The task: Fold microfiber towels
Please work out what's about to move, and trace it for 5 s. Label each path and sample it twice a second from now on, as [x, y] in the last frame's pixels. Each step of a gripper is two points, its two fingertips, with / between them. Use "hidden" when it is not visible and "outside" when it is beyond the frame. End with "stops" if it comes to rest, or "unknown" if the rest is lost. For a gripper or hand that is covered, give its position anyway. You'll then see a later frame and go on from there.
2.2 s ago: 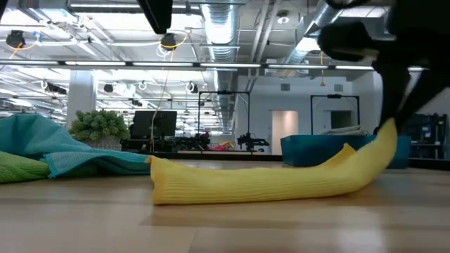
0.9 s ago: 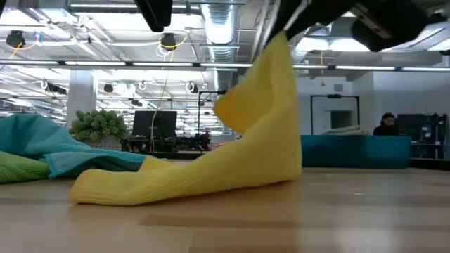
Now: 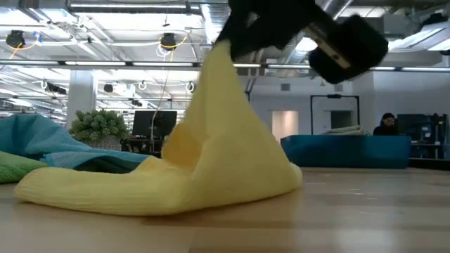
yellow towel: [186, 158] [165, 176] [137, 179] [130, 186] stops
robot's left gripper: outside outside outside outside outside outside outside outside outside/[24, 110] outside/[2, 107] outside
robot's right gripper: [210, 66]/[209, 65] [152, 108]/[148, 105] [140, 99]/[128, 87] [121, 60]/[96, 25] [246, 72]/[221, 62] [320, 14]/[291, 25] [326, 30]/[310, 44] [310, 57]/[299, 78] [299, 116]/[290, 137] [280, 134]/[274, 157] [246, 158]/[248, 175]

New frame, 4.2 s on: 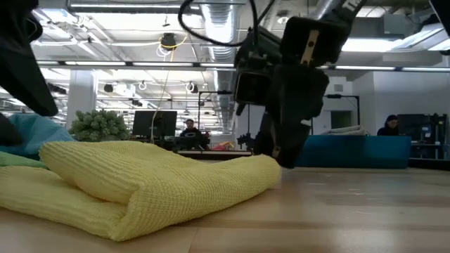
yellow towel: [130, 186] [129, 187] [129, 187] [129, 188] [130, 188] [130, 189] [130, 189] [130, 190] [131, 188] [148, 180] [151, 176]
robot's left gripper: [20, 139]/[47, 115] outside outside outside/[11, 111] outside/[22, 153] [12, 209]/[48, 187] outside/[7, 135] outside outside/[18, 186] [50, 187]/[75, 175] [75, 199]/[85, 194]
robot's right gripper: [286, 124]/[278, 146] [264, 139]/[261, 161] [249, 166]/[250, 183] [255, 162]/[255, 181] [249, 167]/[249, 170] [243, 164]/[243, 167] [241, 164]/[241, 165] [239, 162]/[239, 164] [235, 162]/[235, 164] [234, 161]/[234, 163] [231, 160]/[231, 162]

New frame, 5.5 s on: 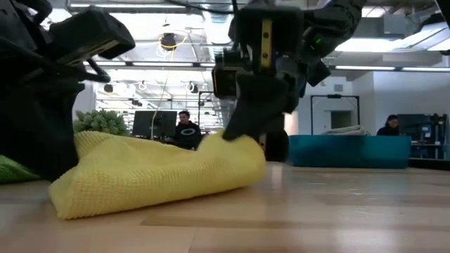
yellow towel: [155, 173] [167, 159] [172, 156] [193, 126] [213, 98] [241, 87] [263, 81] [282, 79] [317, 88] [327, 104] [324, 122]
robot's left gripper: [74, 182]/[74, 182] [101, 137]/[101, 137] [104, 129]/[104, 129] [140, 91]/[140, 91] [182, 72]/[182, 72] [229, 63]/[229, 63] [248, 55]/[248, 55] [280, 50]/[280, 50] [316, 60]/[316, 60] [305, 86]/[305, 86] [290, 109]/[290, 109]
robot's right gripper: [225, 141]/[225, 142] [221, 113]/[222, 114] [224, 117]/[224, 118] [220, 83]/[220, 83] [238, 74]/[238, 74] [254, 71]/[255, 71] [278, 75]/[278, 75] [290, 76]/[290, 76] [325, 73]/[326, 73] [342, 92]/[342, 92] [345, 119]/[346, 119]

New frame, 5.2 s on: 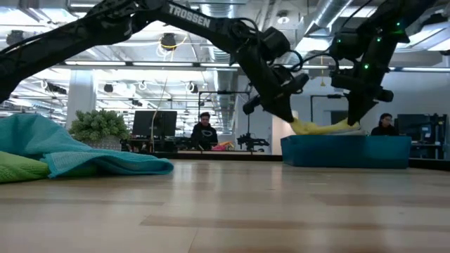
robot's left gripper: [291, 121]/[291, 121] [291, 125]/[291, 125] [290, 134]/[290, 134] [286, 134]/[294, 132] [277, 98]/[286, 95] [233, 47]/[242, 45] [210, 17]/[224, 10] [123, 46]/[140, 44] [94, 136]/[108, 141] [95, 149]/[106, 157] [92, 161]/[101, 172]
robot's right gripper: [349, 124]/[349, 124] [350, 126]/[350, 126] [349, 126]/[351, 126] [349, 126]/[355, 126] [348, 103]/[356, 105] [326, 44]/[324, 52] [300, 46]/[291, 52] outside/[303, 5] outside outside outside

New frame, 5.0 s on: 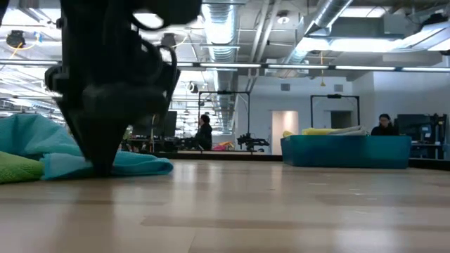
teal towel: [63, 151] [61, 149] [84, 136] [122, 123] [179, 117] [214, 109] [211, 95] [221, 98] [219, 94] [235, 86] [236, 88]
green towel: [32, 168] [32, 168] [36, 168] [46, 169] [56, 170] stops
robot's left gripper: [92, 161]/[101, 172] [80, 166]/[80, 167] [103, 111]/[103, 111] [175, 56]/[175, 56] [222, 21]/[222, 21] [212, 10]/[212, 10] outside outside [214, 1]/[214, 1] [200, 10]/[200, 10] [190, 23]/[190, 23]
robot's right gripper: outside outside outside outside outside/[296, 10] [283, 6]/[282, 21] [245, 41]/[249, 45] [243, 68]/[248, 68] [252, 75]/[252, 75] [267, 38]/[267, 38] [271, 18]/[271, 18]

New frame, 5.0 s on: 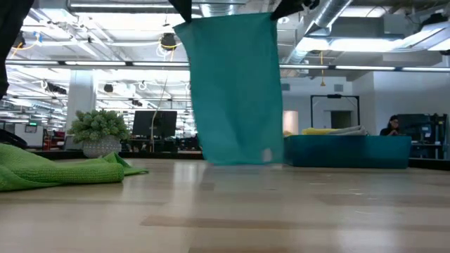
teal towel: [236, 88] [235, 84] [235, 91] [231, 81] [227, 81] [236, 86] [241, 87] [241, 90] [242, 92] [242, 93] [230, 115]
robot's left gripper: [190, 23]/[190, 23] [197, 10]/[197, 10] [191, 20]/[191, 20] [192, 8]/[192, 8] outside outside outside outside outside outside [149, 22]/[149, 22]
robot's right gripper: [271, 18]/[271, 18] [275, 14]/[275, 14] [273, 17]/[274, 17] [272, 3]/[272, 3] [278, 7]/[278, 7] [315, 9]/[314, 9] [337, 16]/[337, 16] [333, 17]/[332, 17] [332, 17]/[331, 18] [367, 23]/[367, 24] [337, 69]/[336, 70]

